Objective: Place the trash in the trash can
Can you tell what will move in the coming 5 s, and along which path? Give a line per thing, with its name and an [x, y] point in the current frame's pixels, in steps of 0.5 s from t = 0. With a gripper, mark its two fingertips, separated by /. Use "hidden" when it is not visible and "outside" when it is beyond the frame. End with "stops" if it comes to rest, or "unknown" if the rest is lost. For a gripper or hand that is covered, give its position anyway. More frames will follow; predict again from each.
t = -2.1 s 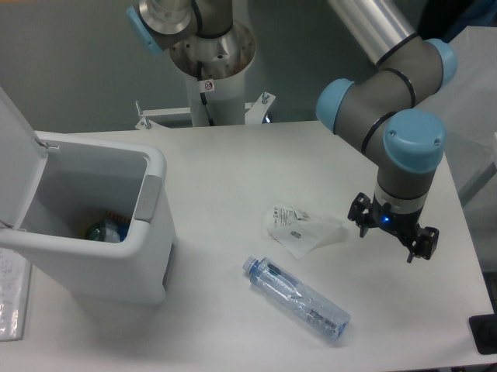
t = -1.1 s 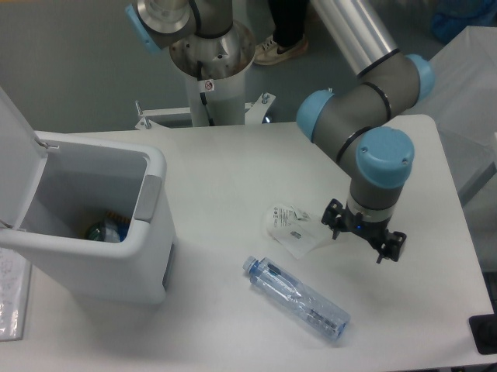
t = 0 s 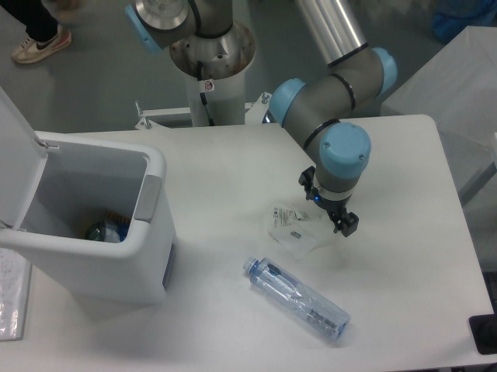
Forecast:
white plastic wrapper: [303, 230] [296, 229] [299, 238] [312, 245] [294, 254] [255, 251] [144, 207] [105, 213] [106, 224] [107, 229] [107, 230]
gripper: [336, 226]/[311, 195] [322, 231]/[309, 215] [319, 225]/[319, 225] [330, 230]/[330, 230] [327, 252]/[327, 252] [278, 237]/[278, 237] [159, 196]/[159, 196] [124, 182]/[89, 155] [145, 190]/[95, 159] [292, 247]/[237, 233] [337, 269]/[292, 275]

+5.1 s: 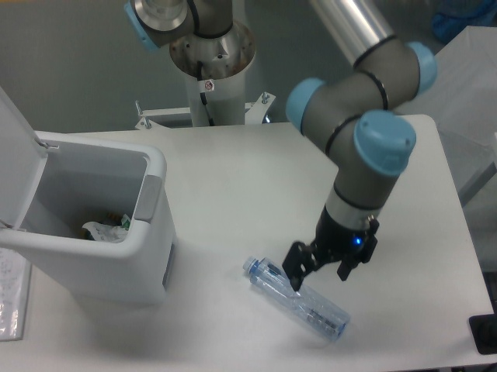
clear plastic bottle: [297, 299] [297, 299] [297, 299] [297, 300] [298, 300] [303, 299] [308, 300] [263, 298] [182, 264] [102, 229] [60, 205]
gripper: [342, 277]/[299, 287] [345, 298]/[307, 319] [339, 303]/[304, 327] [336, 301]/[303, 327] [328, 311]/[306, 328] [330, 312]/[309, 328] [337, 312]/[310, 327] [285, 314]/[245, 314] [173, 282]/[125, 259] [76, 244]/[39, 211] [61, 228]/[33, 194]

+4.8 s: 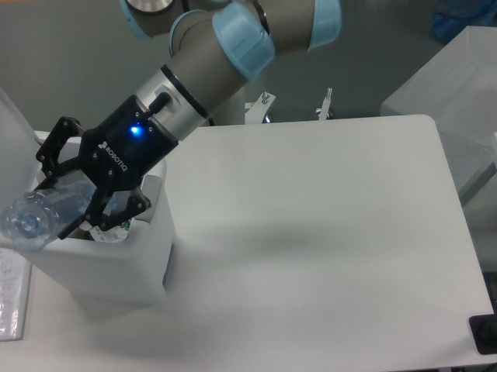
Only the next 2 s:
clear plastic bottle: [57, 210] [64, 198] [73, 222] stops
gripper: [64, 233]/[34, 200] [71, 216]/[42, 176] [107, 222]/[69, 173] [270, 242]/[214, 209] [384, 287]/[326, 274]

